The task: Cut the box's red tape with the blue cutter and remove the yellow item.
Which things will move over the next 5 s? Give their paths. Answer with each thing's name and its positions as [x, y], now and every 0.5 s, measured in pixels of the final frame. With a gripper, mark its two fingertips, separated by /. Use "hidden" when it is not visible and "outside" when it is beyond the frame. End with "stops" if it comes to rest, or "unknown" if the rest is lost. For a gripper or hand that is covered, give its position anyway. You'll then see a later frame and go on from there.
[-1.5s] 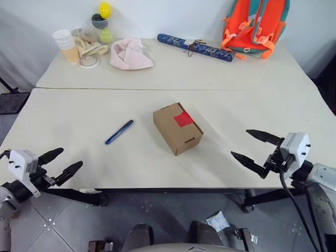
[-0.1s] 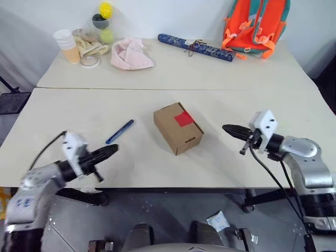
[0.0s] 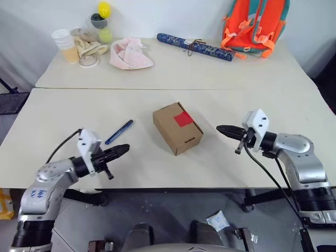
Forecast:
cardboard box with red tape: [178, 129] [179, 128] [181, 128] [181, 128] [181, 128] [184, 128] [184, 128] [184, 128] [184, 128] [184, 128] [188, 128]
blue cutter: [119, 132] [118, 132] [117, 133] [117, 133] [117, 133] [119, 132] [119, 132] [118, 129] [137, 156] [181, 169] [185, 169]
left gripper: [129, 145]/[130, 147] [147, 144]/[148, 146] [165, 143]/[166, 145] [131, 142]/[133, 145] [39, 161]/[59, 170] [77, 138]/[94, 149] [96, 136]/[111, 145] [107, 138]/[111, 141] [123, 157]/[123, 161] [166, 166]/[165, 170] [170, 166]/[169, 170]
right gripper: [216, 127]/[216, 128] [212, 130]/[212, 132] [208, 134]/[208, 136] [232, 128]/[230, 133] [218, 125]/[213, 155] [212, 134]/[207, 165] [211, 135]/[205, 165] [212, 136]/[205, 166] [220, 146]/[214, 175] [223, 162]/[218, 187] [211, 173]/[211, 174]

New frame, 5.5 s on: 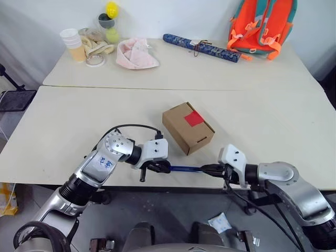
blue cutter: [186, 169] [187, 169] [187, 169] [188, 169] [188, 169] [188, 169] [188, 169] [188, 168] [190, 164] [196, 161] [198, 157]
left gripper: [171, 166]/[170, 170] [172, 166]/[171, 171] [172, 166]/[172, 171] [173, 166]/[172, 171] [173, 166]/[172, 171] [173, 166]/[172, 171] [173, 166]/[172, 171] [173, 165]/[172, 170] [172, 158]/[171, 165] [178, 156]/[177, 163] [180, 154]/[179, 160]
right gripper: [201, 167]/[201, 169] [191, 168]/[190, 170] [197, 165]/[196, 168] [202, 164]/[202, 166] [196, 163]/[196, 166] [198, 165]/[198, 168] [187, 164]/[187, 167] [189, 163]/[188, 168] [212, 158]/[205, 169] [203, 158]/[196, 163] [202, 156]/[195, 161]

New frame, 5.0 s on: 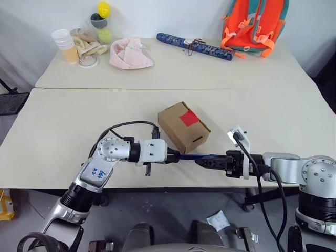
blue cutter: [198, 157] [198, 157] [198, 159] [237, 161] [252, 139] [225, 104] [213, 105] [209, 106] [208, 112] [209, 115] [212, 117]
left gripper: [180, 154]/[179, 160] [180, 154]/[179, 160] [180, 154]/[178, 161] [162, 132]/[162, 139] [167, 120]/[167, 122] [181, 117]/[181, 119] [182, 118]/[182, 120] stops
right gripper: [202, 156]/[195, 161] [200, 156]/[196, 159] [198, 157]/[195, 160] [244, 161]/[241, 164] [260, 141]/[257, 143] [229, 105]/[227, 107] [214, 105]/[212, 107] [209, 107]/[207, 109] [208, 112]/[206, 114] [210, 116]/[208, 118] [214, 119]/[211, 122]

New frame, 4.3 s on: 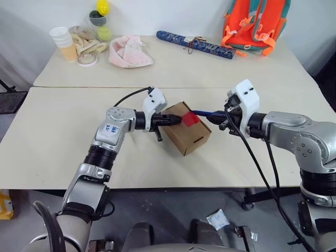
cardboard box with red tape: [185, 128] [187, 129] [188, 130] [190, 131] [190, 131] [190, 131] [194, 132] [196, 133] [195, 132] [194, 132] [192, 132]
blue cutter: [208, 114] [211, 116] [214, 118] [216, 120] [216, 122] [216, 122] [223, 129] [238, 134] [260, 126] [263, 130] hidden
left gripper: [182, 118]/[182, 120] [183, 119]/[183, 121] [185, 119]/[185, 121] [186, 119]/[186, 121] [186, 119]/[186, 121] [187, 120]/[187, 122] [192, 121]/[192, 123] [194, 122]/[194, 124] [191, 122]/[191, 124] [182, 119]/[182, 121] [169, 126]/[169, 129]
right gripper: [208, 115]/[206, 117] [212, 118]/[210, 120] [216, 121]/[213, 124] [219, 124]/[217, 127] [219, 128]/[217, 130] [219, 129]/[217, 131] [226, 135]/[224, 138] [242, 141]/[240, 144] [261, 134]/[259, 136] [273, 135]/[265, 140] [246, 130]/[240, 137]

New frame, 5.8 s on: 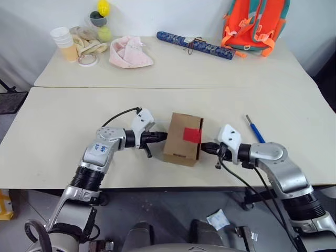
cardboard box with red tape: [183, 140] [185, 142] [185, 143] [185, 143] [186, 143] [188, 143] [188, 143] [188, 143] [188, 143] [187, 143] [195, 142]
left gripper: [168, 135]/[168, 137] [167, 141]/[167, 143] [174, 138]/[174, 141] [183, 135]/[183, 138] [185, 135]/[185, 138] [185, 135]/[184, 138] [184, 135]/[184, 138] [184, 135]/[183, 138] [183, 135]/[182, 138] [182, 135]/[182, 138] [187, 136]/[186, 139]
right gripper: [201, 145]/[201, 147] [202, 144]/[202, 146] [206, 140]/[201, 144] [211, 134]/[199, 139] [215, 136]/[201, 142] [218, 140]/[205, 149] [214, 140]/[208, 147] [210, 143]/[209, 146] [203, 153]/[202, 155] [201, 150]/[200, 152] [210, 146]/[209, 149]

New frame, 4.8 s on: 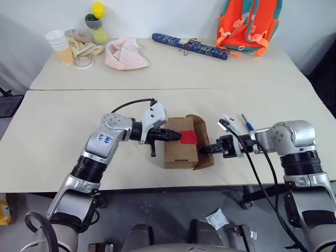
cardboard box with red tape: [186, 143] [207, 141] [228, 139] [228, 142] [226, 143] [226, 140] [226, 137] [224, 135] [220, 132] [213, 137] [211, 138]
blue cutter: [254, 134] [257, 135] [260, 136] [261, 136] stops
yellow item: hidden hidden hidden hidden hidden hidden hidden hidden [203, 140] [200, 146] [201, 148]
left gripper: [182, 135]/[181, 138] [195, 138]/[195, 141] [208, 141]/[208, 144] [195, 141]/[195, 144] [185, 143]/[185, 146] [202, 146]/[202, 149] [222, 147]/[221, 150] [211, 142]/[210, 145] [194, 138]/[194, 141] [179, 143]/[179, 146] [170, 142]/[170, 144]
right gripper: [201, 149]/[199, 151] [225, 142]/[223, 145] [249, 136]/[248, 138] [249, 134]/[247, 137] [249, 135]/[248, 137] [249, 133]/[247, 135] [248, 131]/[246, 133] [252, 133]/[250, 136] [256, 133]/[254, 135] [249, 133]/[248, 136] [247, 132]/[245, 135]

